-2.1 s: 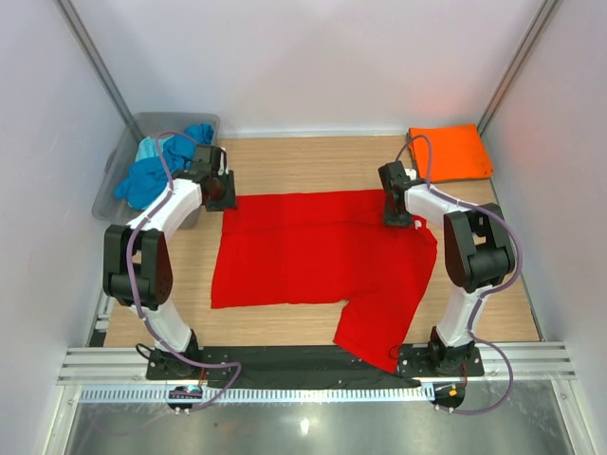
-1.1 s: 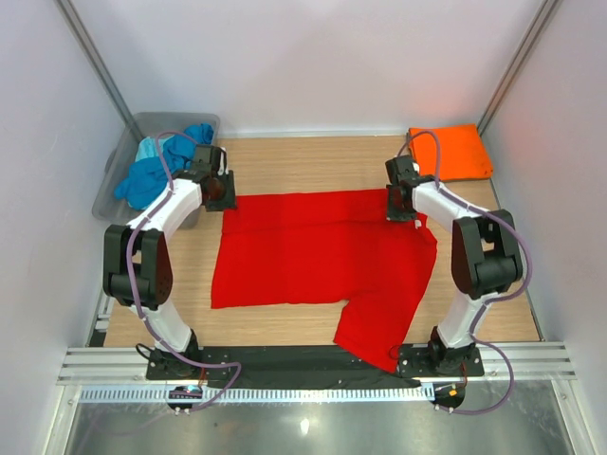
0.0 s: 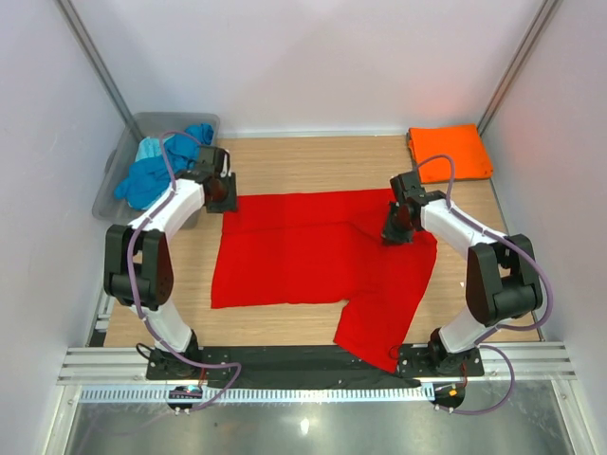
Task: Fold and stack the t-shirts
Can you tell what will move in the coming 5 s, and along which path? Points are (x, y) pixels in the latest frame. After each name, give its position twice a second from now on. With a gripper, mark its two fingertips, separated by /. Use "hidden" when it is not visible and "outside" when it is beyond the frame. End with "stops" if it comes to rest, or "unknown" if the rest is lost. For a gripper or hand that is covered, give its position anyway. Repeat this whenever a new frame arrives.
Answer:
robot's left gripper: (226, 211)/(236, 210) (295, 218)/(304, 216) (356, 240)/(363, 237) (371, 243)/(378, 240) (375, 247)/(382, 245) (378, 247)/(382, 246) (379, 249)/(379, 249) (379, 246)/(379, 246) (379, 245)/(379, 245) stops
robot's right gripper: (385, 244)/(385, 244) (398, 230)/(404, 234) (425, 226)/(430, 230) (421, 228)/(426, 232) (419, 235)/(423, 239) (421, 235)/(421, 235) (424, 233)/(424, 233) (423, 233)/(425, 235) (417, 232)/(422, 235) (420, 231)/(420, 231) (422, 233)/(422, 233)

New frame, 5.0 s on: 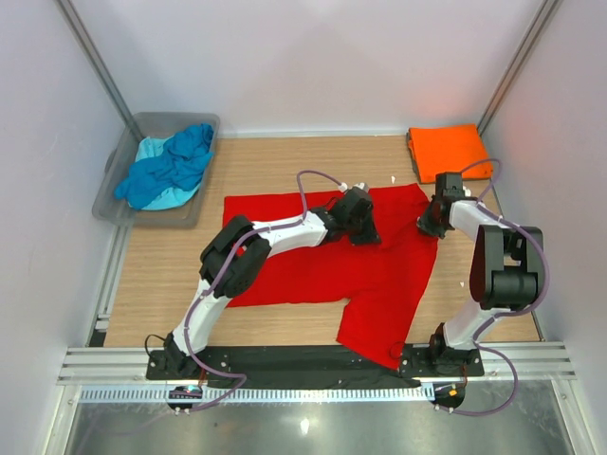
robot's left gripper: (381, 241)/(381, 241) (379, 242)/(379, 242) (379, 242)/(379, 242) (380, 242)/(380, 242) (379, 241)/(379, 241) (375, 244)/(375, 244) (370, 247)/(370, 247) (367, 246)/(367, 246) (363, 246)/(363, 246) (358, 249)/(358, 249) (352, 255)/(355, 255)
robot's right gripper: (422, 233)/(422, 233) (423, 233)/(423, 233) (423, 232)/(423, 232) (422, 230)/(422, 230) (424, 224)/(424, 224) (429, 229)/(429, 229) (428, 243)/(428, 243) (426, 249)/(426, 249) (424, 255)/(424, 255) (418, 264)/(418, 264) (414, 268)/(417, 271)

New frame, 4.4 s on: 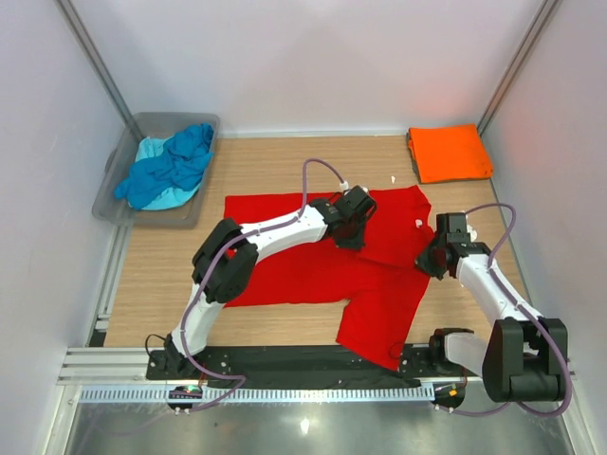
robot's left gripper: (359, 248)/(359, 248) (355, 252)/(356, 252) (337, 241)/(343, 242) (267, 219)/(273, 219) (254, 223)/(260, 223) (253, 221)/(259, 221) (246, 210)/(255, 208) (226, 272)/(230, 268) (212, 305)/(215, 298) (215, 311)/(218, 302) (215, 306)/(216, 301)
robot's right gripper: (417, 267)/(417, 267) (415, 269)/(415, 269) (416, 220)/(425, 228) (413, 197)/(423, 203) (419, 201)/(419, 201) (423, 201)/(423, 201) (427, 193)/(440, 203) (417, 206)/(434, 218) (405, 212)/(422, 223) (392, 221)/(409, 230) (387, 226)/(405, 235)

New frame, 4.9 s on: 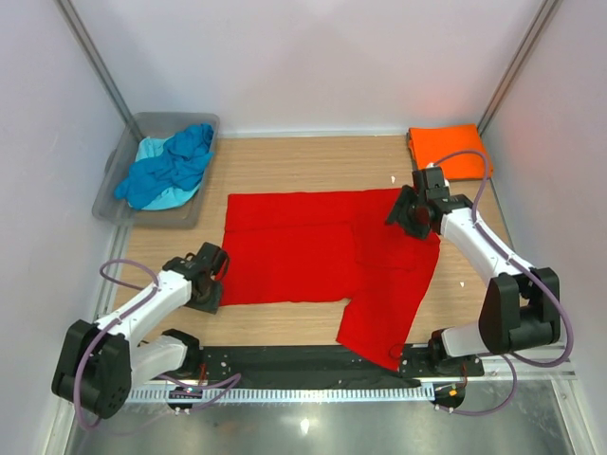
red t-shirt: (339, 260) (339, 260) (340, 259) (340, 259) (339, 257) (335, 244) (332, 236) stops
robot's left gripper: (215, 307)/(216, 300) (215, 295)/(215, 295) (220, 290)/(220, 290) (219, 290)/(219, 290) (217, 288)/(217, 288) (218, 279)/(218, 279) (219, 267)/(219, 267) (216, 268)/(216, 268) (219, 266)/(219, 266) (219, 266)/(219, 266) (213, 267)/(213, 267)
robot's right gripper: (387, 223)/(405, 233) (386, 285)/(402, 295) (386, 311)/(401, 320) (348, 205)/(361, 208) (335, 204)/(345, 206) (329, 190)/(337, 191) (328, 180)/(339, 182) (381, 273)/(393, 280) (388, 319)/(398, 326) (387, 326)/(393, 330) (394, 321)/(394, 321)

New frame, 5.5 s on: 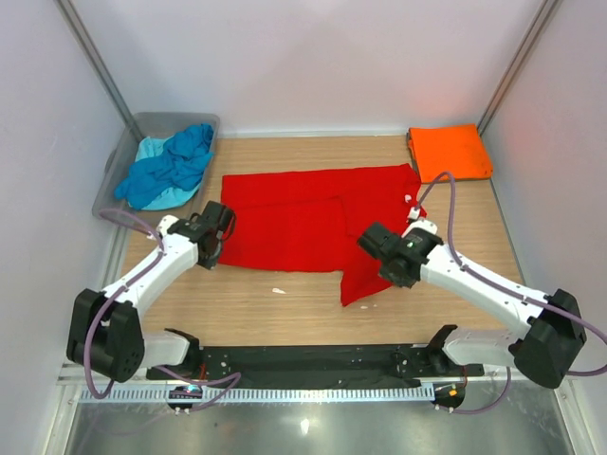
red t-shirt: (329, 226) (326, 215) (325, 210) (323, 207) (323, 206) (323, 204) stops
robot's left gripper: (209, 257)/(209, 257) (210, 241)/(210, 241) (215, 224)/(215, 224) (215, 220)/(215, 220) (217, 217)/(217, 217) (218, 215)/(218, 215) (219, 218)/(219, 218) (219, 214)/(220, 212) (219, 211)/(221, 207) (219, 222)/(221, 219) (217, 223)/(219, 220)
robot's right gripper: (396, 276)/(396, 276) (413, 218)/(413, 218) (415, 191)/(415, 191) (411, 175)/(411, 175) (410, 171)/(410, 171) (412, 164)/(412, 164) (408, 165)/(408, 165) (408, 165)/(408, 165) (405, 163)/(405, 163) (406, 162)/(406, 162) (405, 151)/(405, 151)

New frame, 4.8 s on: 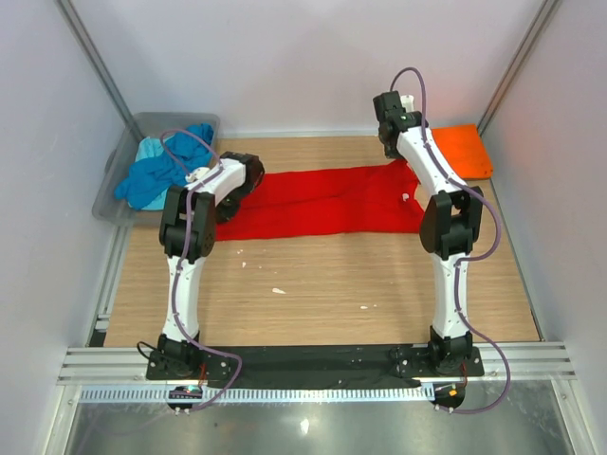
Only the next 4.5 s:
robot's left gripper: (217, 223)/(219, 220) (217, 223)/(219, 220) (216, 222)/(219, 219) (221, 216)/(224, 212) (219, 236)/(223, 232) (213, 240)/(217, 236) (221, 207)/(227, 203) (264, 206)/(275, 204) (276, 207)/(286, 205) (275, 207)/(286, 205)
robot's right gripper: (406, 156)/(406, 156) (401, 150)/(401, 150) (393, 157)/(400, 156) (401, 195)/(402, 196) (420, 227)/(420, 227) (429, 229)/(430, 229) (411, 201)/(418, 203) (391, 192)/(400, 196) (387, 192)/(396, 196) (388, 194)/(395, 197)

